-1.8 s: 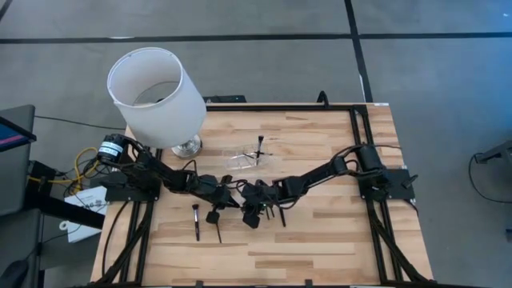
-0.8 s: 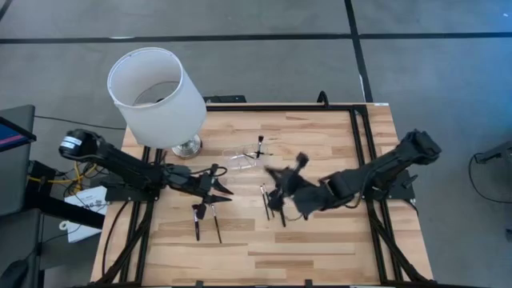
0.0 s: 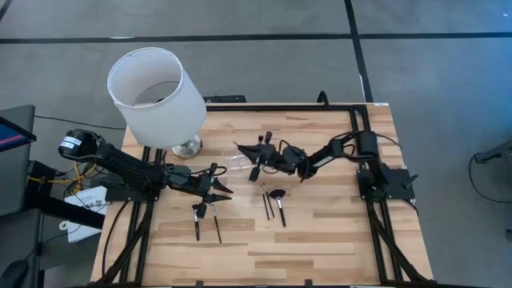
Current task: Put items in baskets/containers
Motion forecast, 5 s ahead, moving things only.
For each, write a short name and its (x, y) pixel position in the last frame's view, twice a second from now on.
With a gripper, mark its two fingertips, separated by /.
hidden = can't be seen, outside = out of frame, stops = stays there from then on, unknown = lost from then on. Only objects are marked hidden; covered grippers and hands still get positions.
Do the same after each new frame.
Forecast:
thick round-headed makeup brush: (197, 222) (197, 222) (197, 222) (197, 222) (197, 222) (198, 221) (203, 217) (208, 212) (215, 204) (226, 193) (237, 183)
long thin makeup brush: (217, 223) (217, 223) (217, 223) (217, 223) (217, 223) (218, 223) (223, 222) (228, 221) (232, 220) stops
robot's left gripper: (233, 193)/(232, 198) (233, 194)/(232, 198) (233, 194)/(232, 198) (230, 199)/(228, 203) (207, 220)/(203, 227) (199, 220)/(194, 226) (202, 218)/(201, 220) (212, 213)/(211, 214) (214, 211)/(213, 213) (216, 210)/(215, 213) (222, 199)/(221, 205)
robot's right gripper: (238, 148)/(239, 148) (232, 149)/(233, 147) (231, 150)/(234, 144) (253, 173)/(256, 165) (246, 189)/(248, 182) (240, 183)/(242, 176) (237, 194)/(238, 186) (219, 212)/(221, 205) (218, 216)/(219, 209) (219, 212)/(219, 211) (236, 198)/(237, 196)

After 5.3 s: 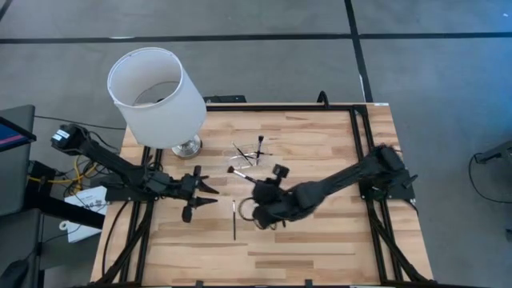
thick round-headed makeup brush: (243, 176) (231, 187) (219, 185) (219, 184) (219, 183) (218, 175) (223, 157) (225, 160) (227, 160) (231, 158) (231, 158)
robot's left gripper: (219, 193)/(218, 200) (221, 187)/(220, 192) (221, 183)/(221, 189) (221, 185)/(220, 191) (220, 186)/(220, 189) (220, 172)/(221, 175) (226, 152)/(227, 154) (226, 154)/(229, 158) (229, 172)/(229, 179) (228, 185)/(227, 192) (228, 185)/(227, 192)
robot's right gripper: (257, 182)/(257, 181) (241, 193)/(242, 192) (230, 196)/(230, 195) (230, 196)/(230, 195) (230, 196)/(229, 193) (258, 174)/(260, 168) (266, 168)/(269, 161) (266, 167)/(269, 161) (251, 192)/(252, 185) (237, 222)/(232, 211) (235, 219)/(229, 211)

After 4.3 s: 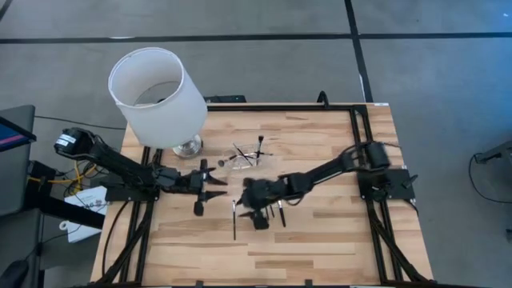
long thin makeup brush: (234, 220) (234, 220) (230, 219) (227, 218) (226, 217) stops
robot's left gripper: (228, 185)/(227, 192) (228, 186)/(227, 192) (228, 186)/(227, 192) (222, 209)/(220, 214) (220, 215)/(220, 221) (221, 216)/(220, 221) (221, 217)/(221, 218) (221, 215)/(221, 219) (221, 215)/(221, 218) (222, 212)/(222, 215) (223, 215)/(223, 220)
robot's right gripper: (238, 216)/(236, 206) (237, 219)/(230, 210) (236, 216)/(233, 212) (236, 217)/(236, 216) (231, 214)/(231, 214) (228, 210)/(228, 210) (228, 211)/(228, 211) (234, 213)/(232, 209) (230, 213)/(228, 208) (233, 215)/(232, 212) (230, 212)/(230, 211)

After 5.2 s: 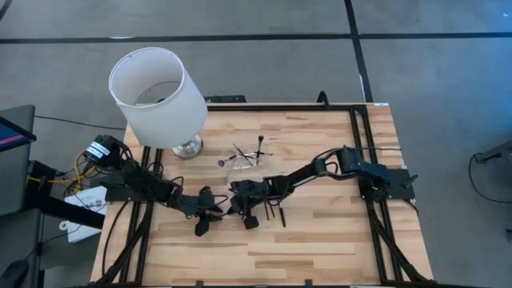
long thin makeup brush: (225, 214) (225, 210) (227, 203) (229, 194) (230, 188) (230, 185) (230, 184) (230, 185) (230, 185) (232, 180) (239, 169)
robot's left gripper: (222, 212)/(222, 219) (223, 210)/(223, 214) (223, 211)/(223, 212) (229, 199)/(229, 200) (229, 185)/(229, 186) stops
robot's right gripper: (228, 212)/(228, 212) (227, 209)/(227, 209) (227, 210)/(227, 210) (243, 194)/(242, 189) (248, 182)/(248, 178) (232, 190)/(231, 186) (232, 186)/(232, 182) (231, 185)/(231, 181) (232, 187)/(231, 183) stops

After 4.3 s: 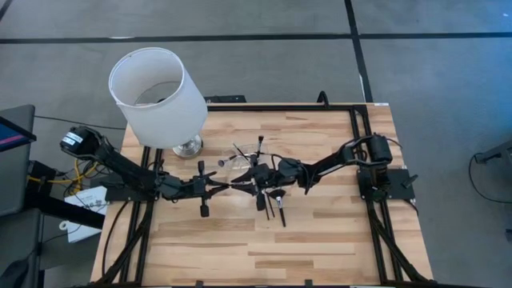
long thin makeup brush: (230, 185) (236, 174) (243, 163) (248, 154) (245, 156) stops
fan makeup brush: (280, 207) (280, 207) (280, 207) (280, 207) (280, 207) (280, 207) (280, 207) (280, 207) (279, 205) (274, 177) (272, 163)
robot's left gripper: (229, 186)/(229, 187) (229, 185)/(229, 188) (228, 179)/(229, 185) (228, 179)/(229, 185) (227, 179)/(228, 185) (227, 180)/(228, 186) (228, 179)/(229, 184) (228, 176)/(229, 181) stops
robot's right gripper: (231, 187)/(231, 183) (231, 184)/(231, 183) (249, 159)/(250, 158) (252, 151)/(252, 151) (241, 152)/(244, 146) (267, 176)/(271, 169) (304, 181)/(310, 176) (279, 201)/(284, 196) (276, 201)/(279, 199) (268, 169)/(268, 168) (257, 145)/(257, 145)

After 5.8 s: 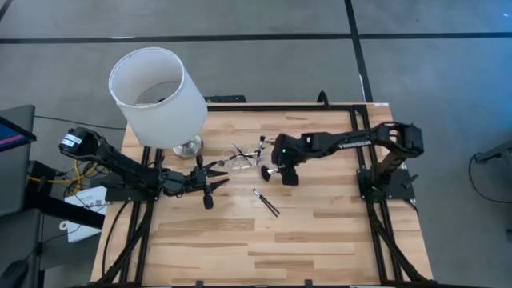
fan makeup brush: (278, 170) (278, 170) (270, 180) (262, 189) (255, 191) (250, 189) (244, 187) (241, 183) stops
slim black makeup brush: (266, 203) (266, 203) (263, 217) (260, 231) (262, 241) (269, 250) (276, 258) stops
slim black makeup brush: (267, 202) (267, 202) (263, 210) (259, 219) stops
robot's left gripper: (228, 174)/(229, 179) (228, 174)/(229, 179) (228, 173)/(229, 178) (229, 194)/(229, 200) (229, 192)/(229, 201) (230, 186)/(230, 194) (231, 181)/(231, 189) (231, 178)/(232, 186) (232, 176)/(232, 184) stops
robot's right gripper: (278, 170)/(277, 160) (281, 175)/(281, 167) (278, 175)/(278, 173) (269, 199)/(269, 197) (247, 191)/(248, 189) (244, 192)/(244, 190) (244, 188)/(244, 186) (241, 184)/(241, 182) (236, 184)/(237, 182) stops

